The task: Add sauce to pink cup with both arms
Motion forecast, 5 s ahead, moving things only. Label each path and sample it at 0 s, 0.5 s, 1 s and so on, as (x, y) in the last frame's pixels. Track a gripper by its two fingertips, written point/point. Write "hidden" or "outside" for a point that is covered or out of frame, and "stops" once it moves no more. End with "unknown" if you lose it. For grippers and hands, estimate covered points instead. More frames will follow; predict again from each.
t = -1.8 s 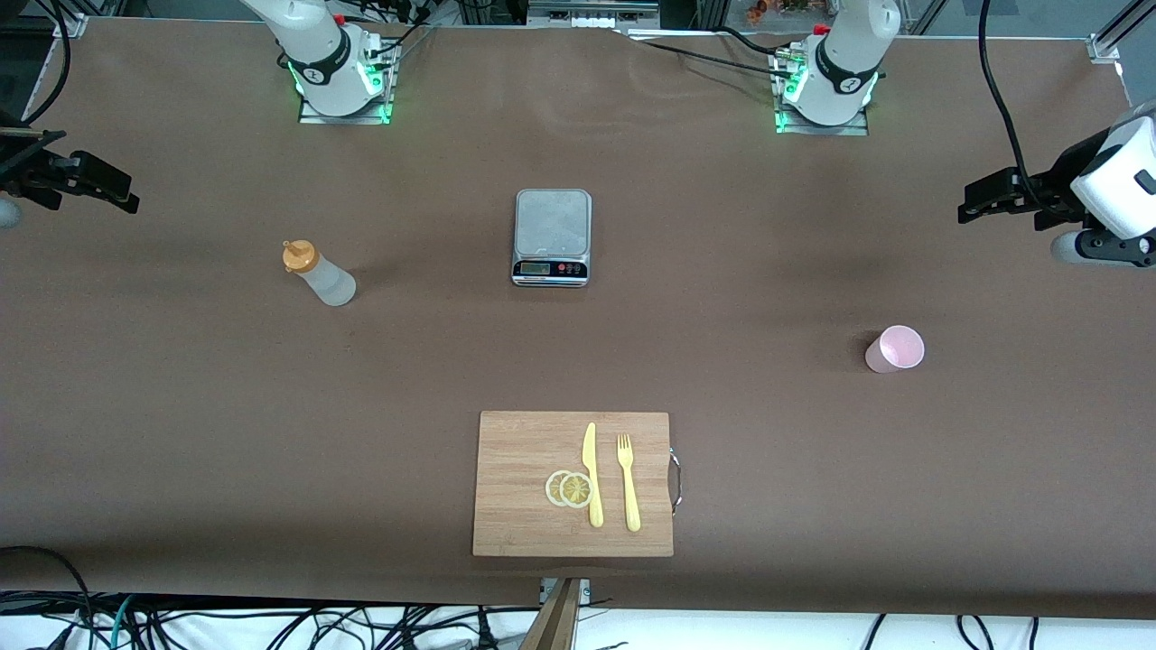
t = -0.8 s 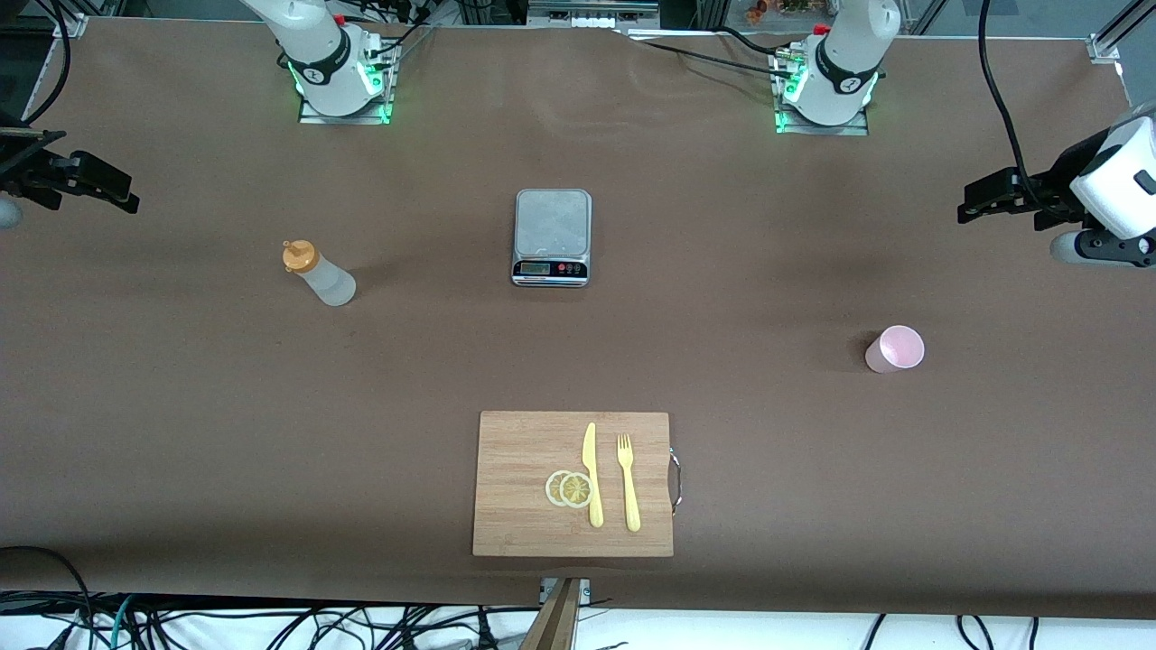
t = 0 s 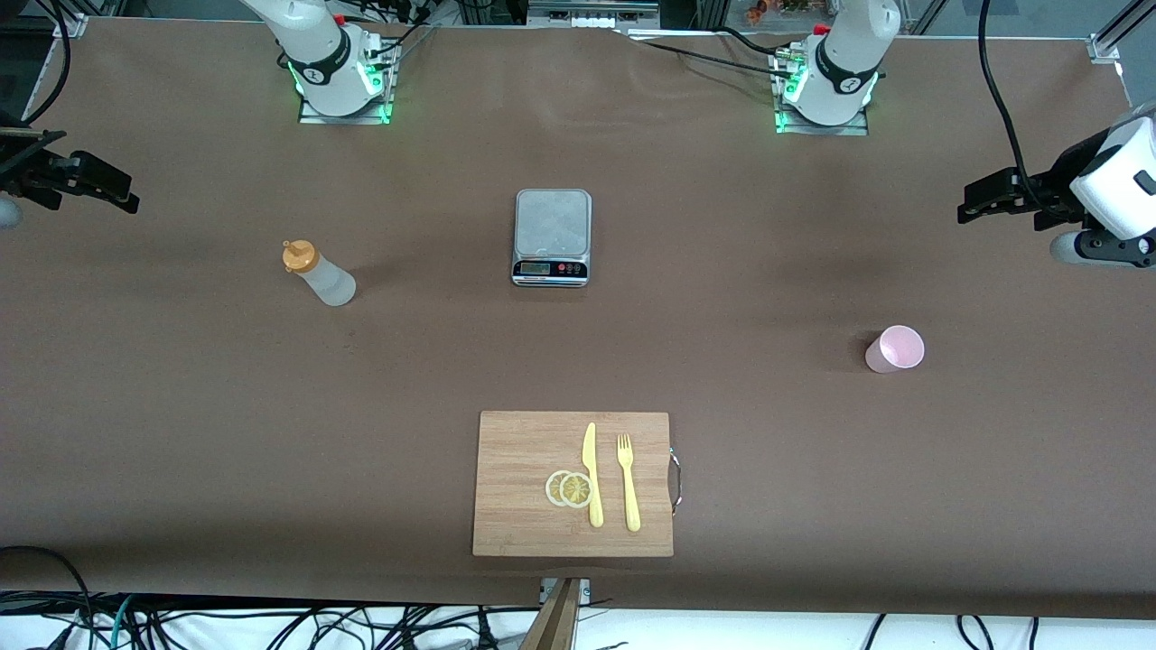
robot's left gripper: (962, 215)/(1032, 222) (962, 216)/(1032, 222) (962, 215)/(1032, 221) (960, 219)/(1029, 225) (960, 230)/(1028, 234) (958, 279)/(1024, 279) (932, 319)/(989, 323) (920, 335)/(972, 340) (910, 346)/(960, 352) (905, 346)/(951, 350) (912, 347)/(935, 349)

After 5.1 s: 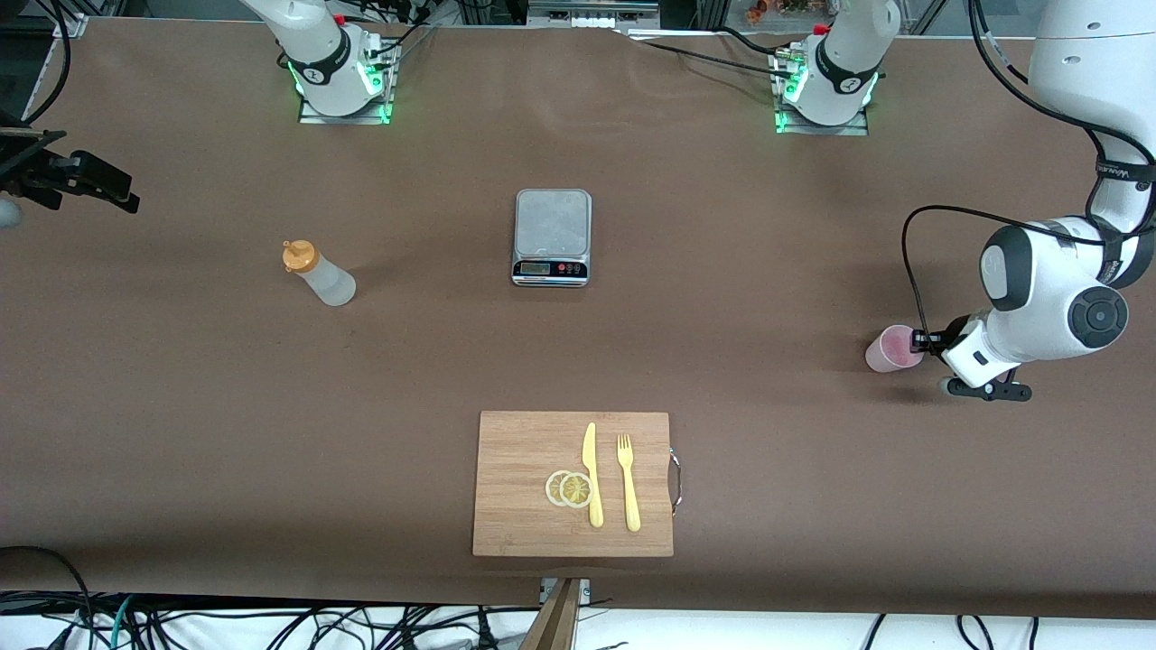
pink cup: (894, 348) (896, 348) (878, 356) (779, 342) (646, 286) hidden hidden hidden hidden hidden (547, 204)
robot's left gripper: (912, 347)/(932, 349) (916, 350)/(918, 350) (900, 355)/(902, 356) (808, 350)/(809, 350) (661, 288)/(663, 289) (587, 229)/(588, 230) (569, 203)/(571, 203) (567, 205)/(568, 205) (561, 205)/(570, 208) (549, 207)/(592, 219) (601, 217)/(659, 226)
robot's right gripper: (60, 203)/(132, 206) (60, 203)/(132, 206) (60, 203)/(132, 206) (60, 203)/(132, 206) (60, 203)/(132, 206) (60, 203)/(132, 206) (61, 203)/(132, 206) (62, 203)/(134, 206) (62, 203)/(134, 206) (75, 210)/(145, 213) (138, 248)/(198, 233)

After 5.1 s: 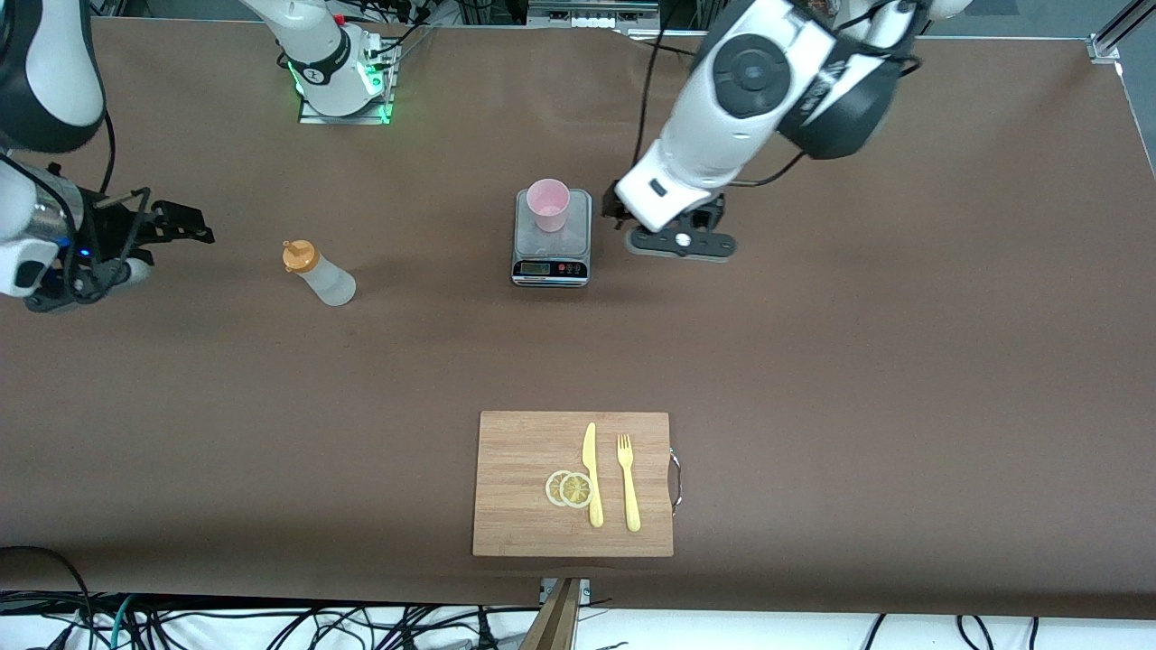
sauce bottle with orange cap: (320, 274) (320, 274) (320, 274) (320, 274) (320, 274) (321, 274) (331, 276) (340, 276) (347, 282) (348, 286) (364, 301)
robot's left gripper: (620, 222)/(680, 228) (803, 244)/(864, 246) (940, 232)/(1007, 235) (947, 205)/(1017, 210) (946, 206)/(1015, 213) stops
robot's right gripper: (152, 258)/(208, 237) (196, 293)/(228, 251) (217, 312)/(225, 262) (243, 309)/(238, 257) (275, 308)/(269, 260) (317, 309)/(311, 263) (342, 306)/(332, 261) (359, 302)/(346, 259) (371, 294)/(359, 259) (375, 285)/(368, 268) (395, 301)/(391, 287)

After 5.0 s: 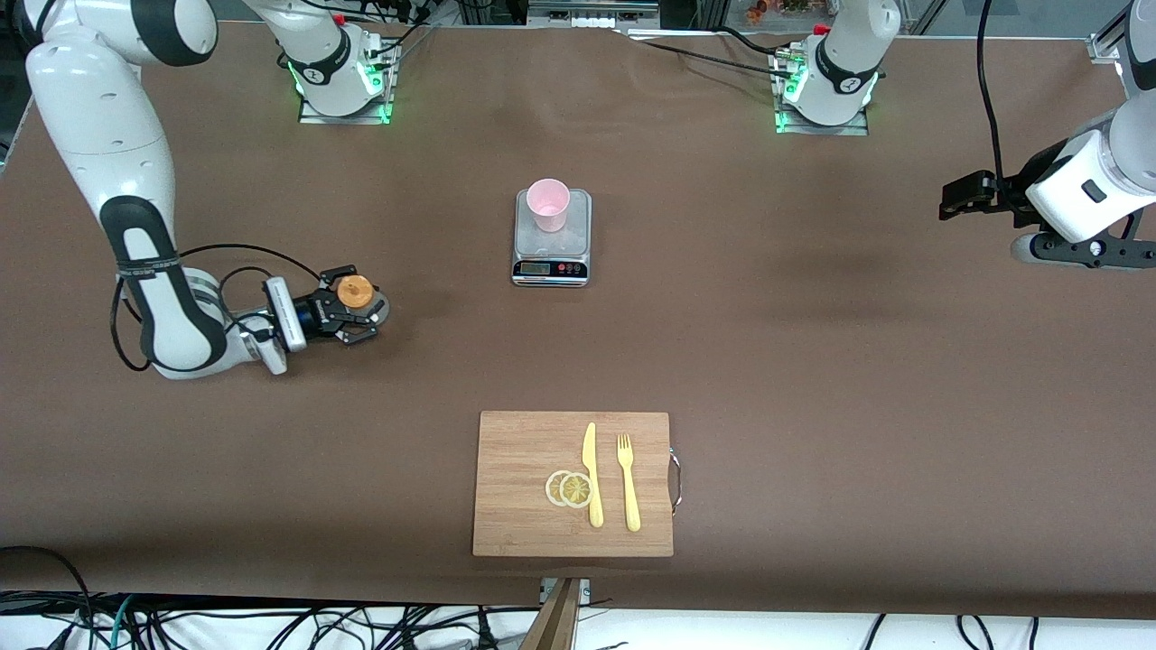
sauce bottle with orange cap: (363, 302) (385, 298) hidden hidden (464, 215) (469, 207) (470, 203) (468, 208) hidden (383, 300) (341, 304)
robot's right gripper: (392, 300)/(387, 286) (403, 299)/(398, 285) (422, 266)/(419, 251) (442, 243)/(441, 227) (461, 229)/(460, 214) (459, 217)/(458, 202) (459, 212)/(459, 197) (461, 225)/(461, 209) (445, 271)/(443, 255) (402, 302)/(398, 286) (371, 306)/(365, 292)

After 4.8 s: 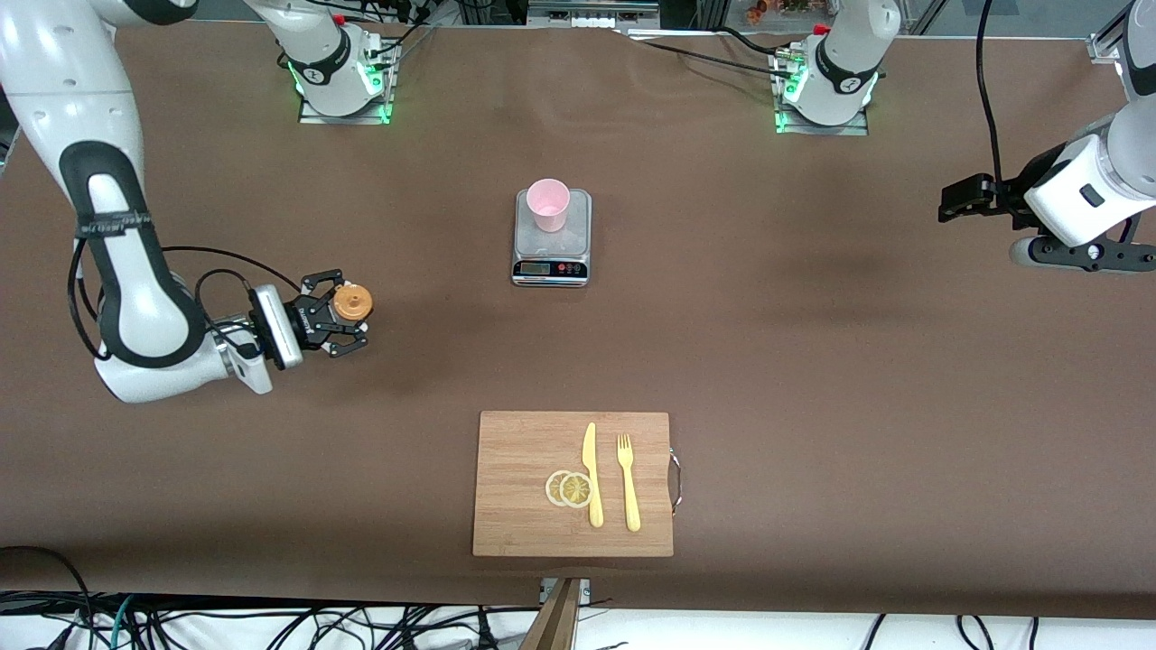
sauce bottle with orange cap: (350, 307) (324, 298) (318, 291) (314, 289) (310, 285) stops
robot's right gripper: (380, 307)/(375, 292) (353, 297)/(348, 284) (345, 286)/(340, 274) (343, 295)/(331, 266) (323, 301)/(306, 260) (285, 308)/(266, 266) (239, 318)/(220, 269) (215, 306)/(214, 248) (186, 282)/(222, 230) (160, 256)/(226, 235) (88, 239)/(163, 234)

